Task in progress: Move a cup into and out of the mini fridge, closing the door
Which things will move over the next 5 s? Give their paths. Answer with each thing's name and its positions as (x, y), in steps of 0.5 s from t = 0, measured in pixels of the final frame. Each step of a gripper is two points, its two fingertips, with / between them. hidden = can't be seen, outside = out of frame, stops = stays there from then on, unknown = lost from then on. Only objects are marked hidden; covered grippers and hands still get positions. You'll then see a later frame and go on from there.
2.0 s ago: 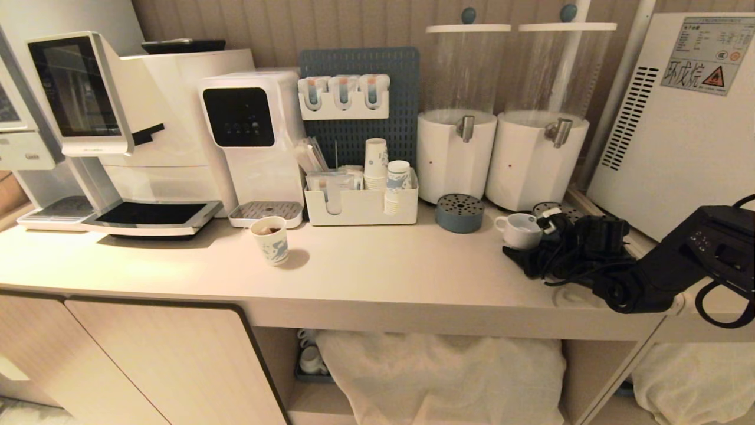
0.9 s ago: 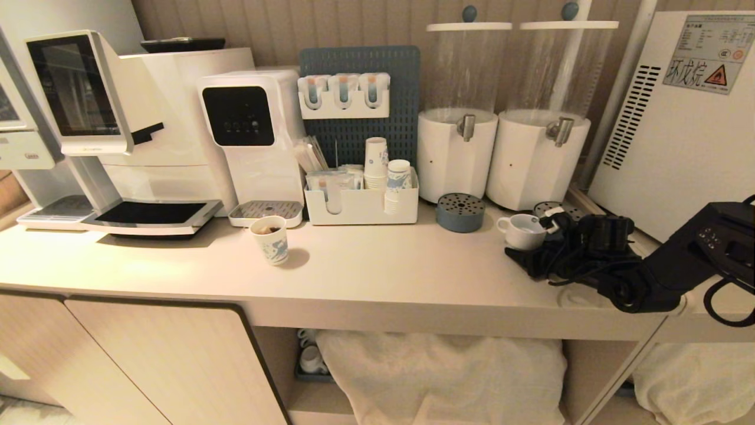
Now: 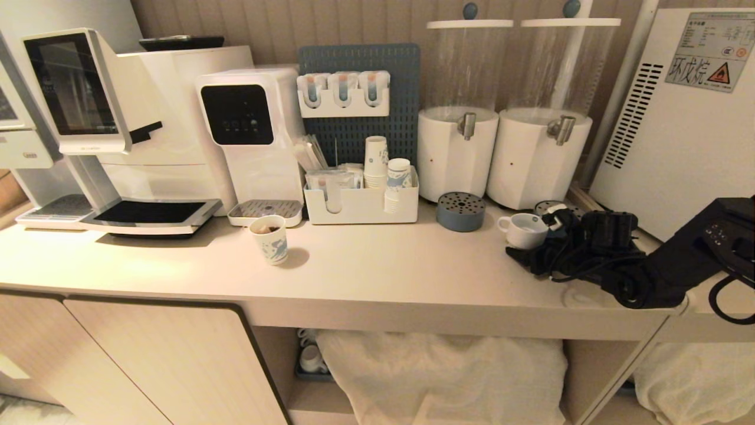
robot's right gripper: (510, 268)/(538, 258) (511, 271)/(540, 260) (522, 275)/(552, 264) (529, 278)/(561, 266) (537, 285)/(573, 273) (575, 281)/(605, 272) (652, 265)/(653, 265) (727, 312)/(728, 312) outside outside outside

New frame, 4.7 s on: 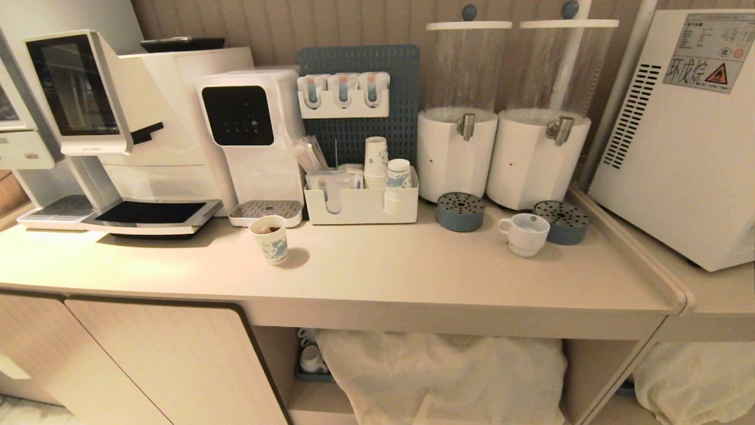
white ceramic cup: (526, 235) (526, 235) (514, 235) (479, 233) (434, 223) (394, 215) (362, 214) (323, 215) (284, 216) (247, 216) (237, 216)
mini fridge glass door: hidden hidden hidden hidden hidden (730, 212) (717, 199) (697, 185) (669, 179) (622, 176) (608, 175)

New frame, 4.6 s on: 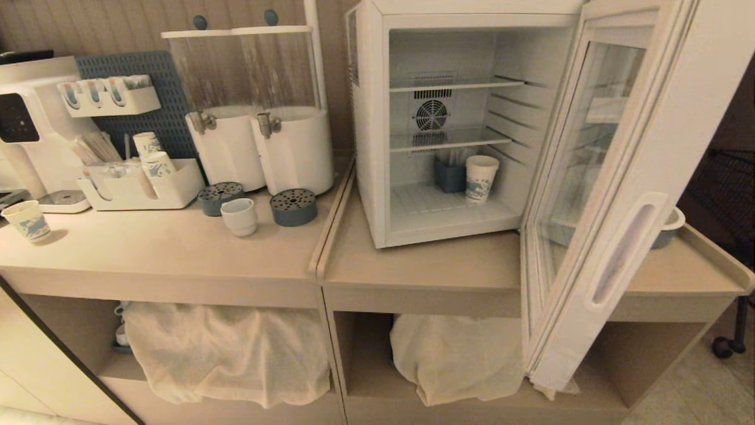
mini fridge glass door: (612, 175) (607, 175) (602, 175) (599, 175) (599, 175) (599, 175) (594, 175) (540, 156) (485, 135) (477, 130) (475, 128)
robot's right gripper: outside outside outside outside outside (731, 202)/(731, 202) (618, 199)/(618, 199) (539, 199)/(539, 199) (504, 174)/(505, 174) (487, 184)/(488, 184) (486, 190)/(488, 190)

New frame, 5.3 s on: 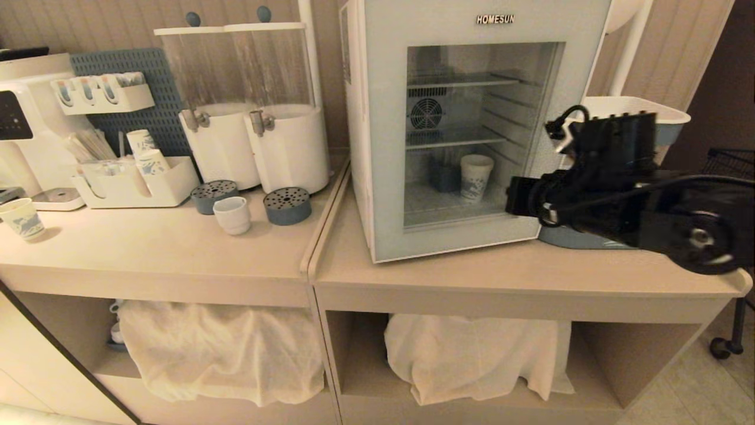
white ceramic cup: (232, 216) (232, 216) (232, 216) (232, 216) (232, 216) (232, 216) (232, 216) (232, 216) (232, 216) (244, 216) (278, 215)
mini fridge glass door: (478, 127) (476, 127) (475, 127) (475, 127) (475, 127) (475, 127) (475, 127) (475, 127) (475, 127) (491, 127) (538, 127)
robot's right gripper: (514, 200)/(516, 200) (740, 218)/(742, 218) outside outside outside outside stops

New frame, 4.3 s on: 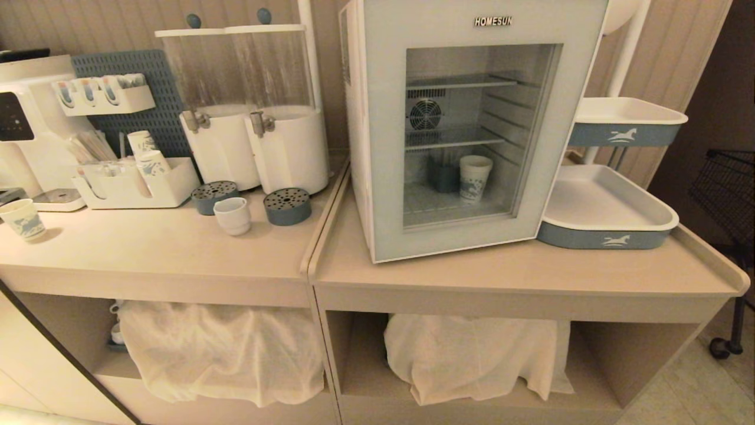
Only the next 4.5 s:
white ceramic cup: (232, 216) (267, 216) (301, 215) (337, 214) (375, 207) (406, 193) (435, 190) (469, 188) (496, 187) (506, 188)
mini fridge glass door: (475, 127) (523, 127) (570, 127) (616, 127) (647, 125) (651, 118) (673, 117) (700, 124) (716, 137) (722, 144)

